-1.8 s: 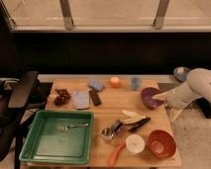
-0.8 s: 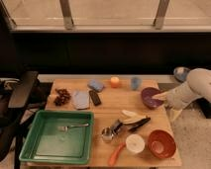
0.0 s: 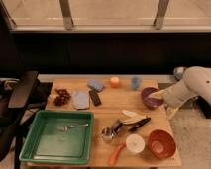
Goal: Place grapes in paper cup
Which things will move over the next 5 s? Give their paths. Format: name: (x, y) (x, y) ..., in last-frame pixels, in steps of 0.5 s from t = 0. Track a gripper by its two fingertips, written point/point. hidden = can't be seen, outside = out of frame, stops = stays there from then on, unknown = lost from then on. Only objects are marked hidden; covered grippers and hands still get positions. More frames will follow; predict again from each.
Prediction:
robot's right gripper: (165, 120)/(149, 99) (146, 118)/(127, 100) (135, 117)/(115, 102) (135, 117)/(115, 101) (120, 108)/(99, 96) (89, 102)/(67, 94) (88, 102)/(66, 95) (80, 101)/(59, 95) (75, 104)/(55, 95) (72, 106)/(55, 94) (68, 105)/(51, 93)

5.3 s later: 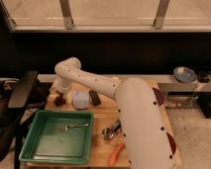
bunch of dark grapes: (62, 97) (62, 97) (62, 98) (62, 98) (61, 96) (61, 93) (67, 87) (86, 91) (98, 97) (105, 102) (111, 107)
robot's right gripper: (68, 105)/(51, 93) (63, 106)/(46, 95) (66, 107)/(50, 97) (67, 106)/(56, 98) (63, 103)/(61, 102) (63, 100)/(62, 100) (68, 91)/(67, 90) (86, 93)/(85, 92) (104, 103)/(103, 102) (103, 103)/(102, 102) (110, 108)/(109, 107)

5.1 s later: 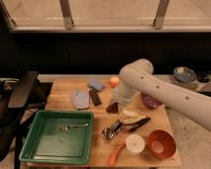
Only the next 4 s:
bunch of dark grapes: (113, 108) (124, 119) (135, 130) (139, 139) (137, 144) (135, 145) stops
robot's right gripper: (114, 110)/(112, 109) (131, 126)/(130, 125) (139, 134)/(138, 132) (142, 140)/(141, 139) (139, 146)/(138, 144) (134, 147)/(133, 145) (137, 152)/(128, 141) (144, 159)/(126, 133) (144, 158)/(126, 132)

